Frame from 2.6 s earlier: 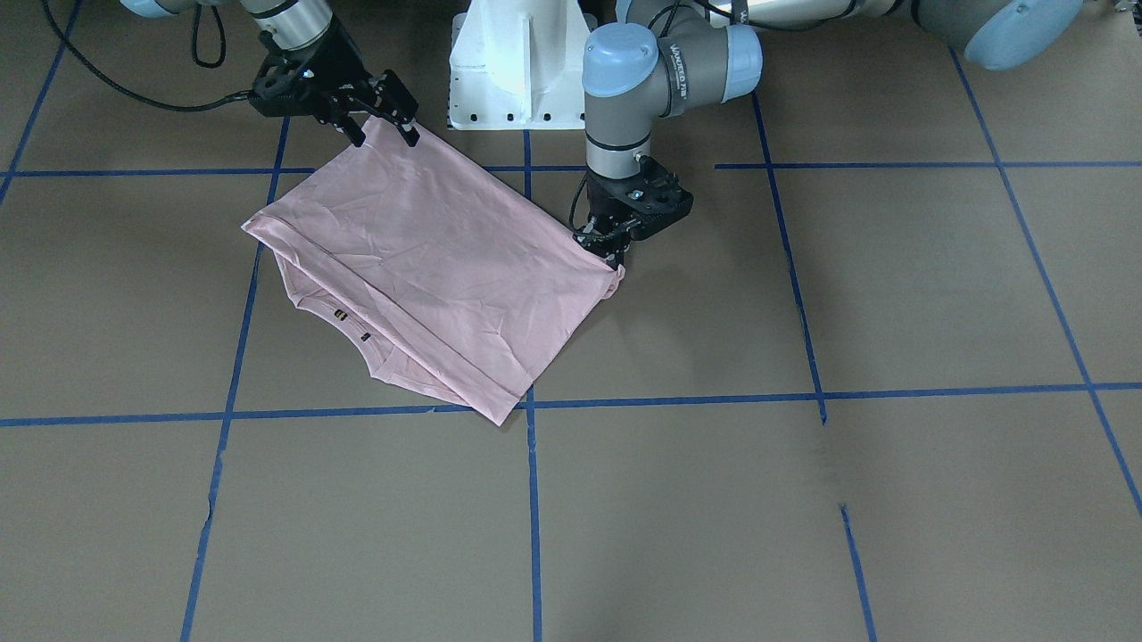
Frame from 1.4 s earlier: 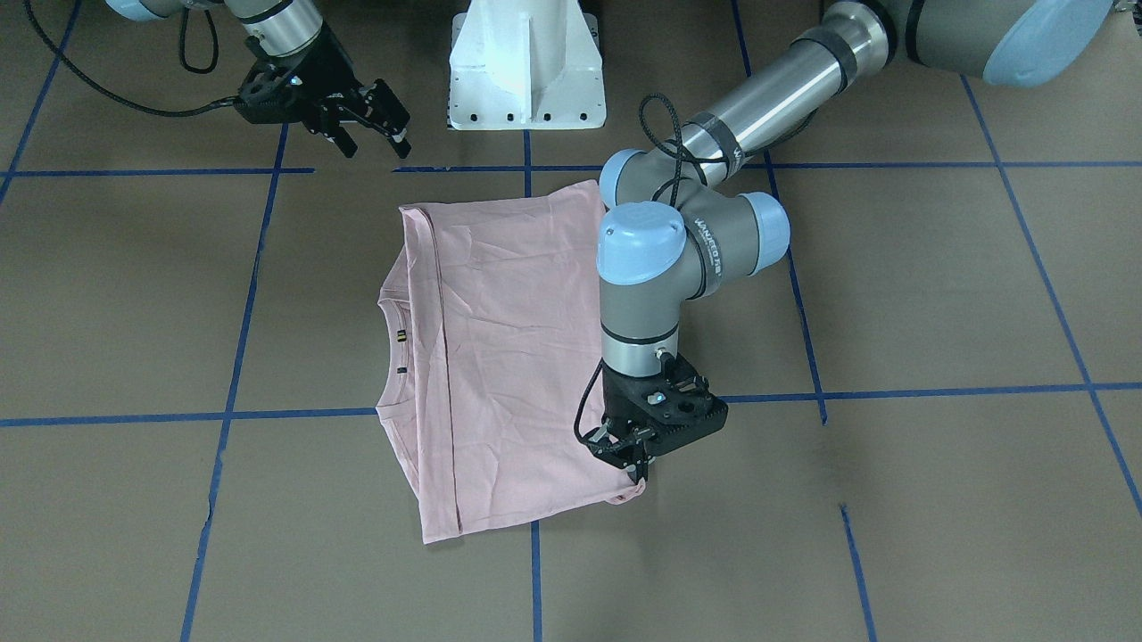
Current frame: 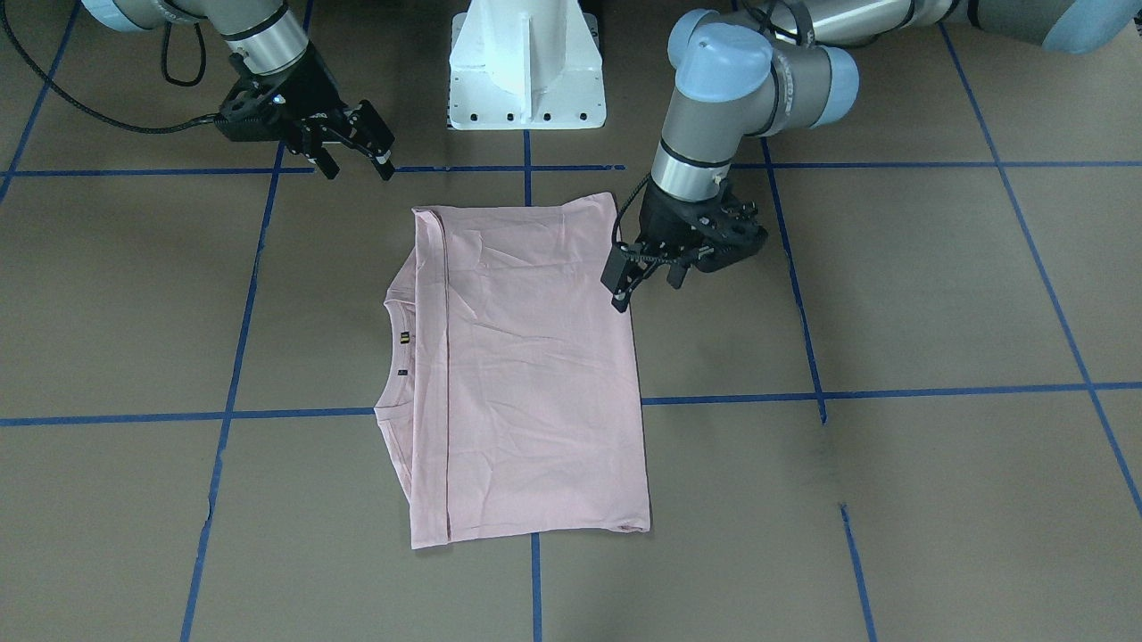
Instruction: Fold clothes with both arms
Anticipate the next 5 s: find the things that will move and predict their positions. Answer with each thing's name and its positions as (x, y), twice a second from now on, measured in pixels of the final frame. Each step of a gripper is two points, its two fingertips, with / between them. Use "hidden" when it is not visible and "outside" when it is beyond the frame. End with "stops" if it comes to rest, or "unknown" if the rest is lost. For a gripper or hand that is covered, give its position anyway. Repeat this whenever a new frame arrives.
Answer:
robot's left gripper: (670, 288)/(619, 309) (630, 178)/(592, 206) (613, 171)/(578, 200) (609, 184)/(574, 212) (613, 193)/(582, 219) (608, 200)/(587, 218) (595, 205)/(594, 205) stops
robot's right gripper: (389, 178)/(338, 177) (387, 183)/(335, 181) (386, 184)/(335, 183) (388, 186)/(336, 185) (389, 186)/(338, 185) (388, 188)/(336, 186) (388, 191)/(336, 189) (408, 223)/(356, 212) (447, 247)/(395, 231) stops

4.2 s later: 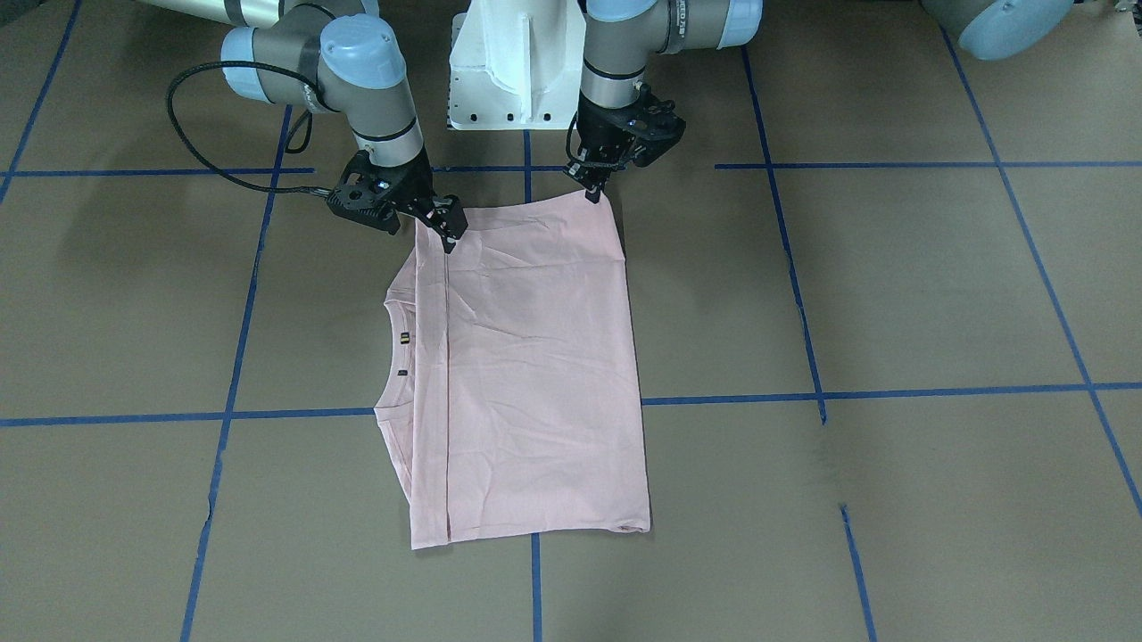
pink folded T-shirt: (519, 371) (519, 371) (519, 371) (519, 371) (519, 371) (521, 370) (522, 345) (522, 302) (525, 291) (527, 310) (529, 339)
robot's left gripper: (593, 201)/(592, 202) (592, 198)/(591, 198) (592, 198)/(591, 198) (592, 198)/(592, 199) (592, 198)/(592, 198) (591, 196)/(591, 197) (593, 171)/(591, 172) (588, 126)/(587, 127) (590, 118)/(589, 118) (603, 184)/(601, 185) (610, 247)/(609, 248)
robot's right gripper: (449, 249)/(398, 232) (449, 249)/(399, 232) (451, 245)/(404, 229) (446, 244)/(418, 234) (445, 242)/(431, 238) (441, 241)/(438, 240) (443, 223)/(440, 222) (429, 174)/(426, 173) (434, 170)/(431, 169) (439, 240)/(435, 239) (447, 302)/(444, 301)

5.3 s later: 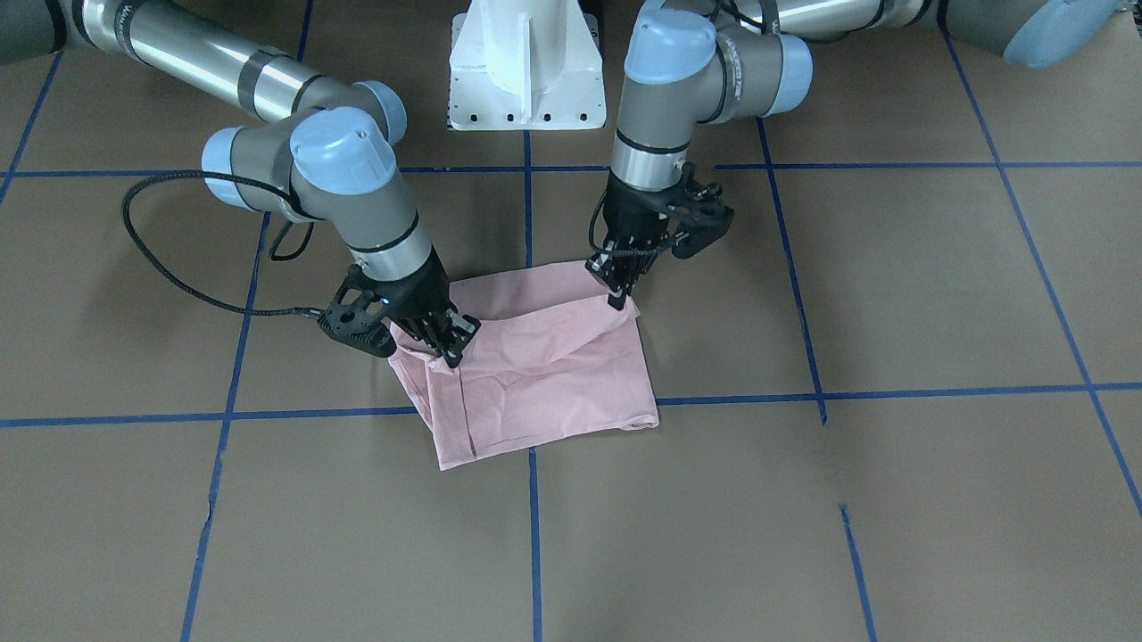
pink folded T-shirt: (530, 357) (523, 368) (515, 380) stops
robot's left gripper: (617, 306)/(616, 307) (663, 394)/(630, 415) (688, 399)/(639, 429) (796, 412)/(736, 434) (1070, 420)/(990, 428) outside outside outside outside stops
robot's right gripper: (455, 360)/(452, 359) (449, 474)/(426, 463) (402, 534)/(344, 503) (254, 561)/(178, 537) (15, 464)/outside outside outside outside outside outside outside

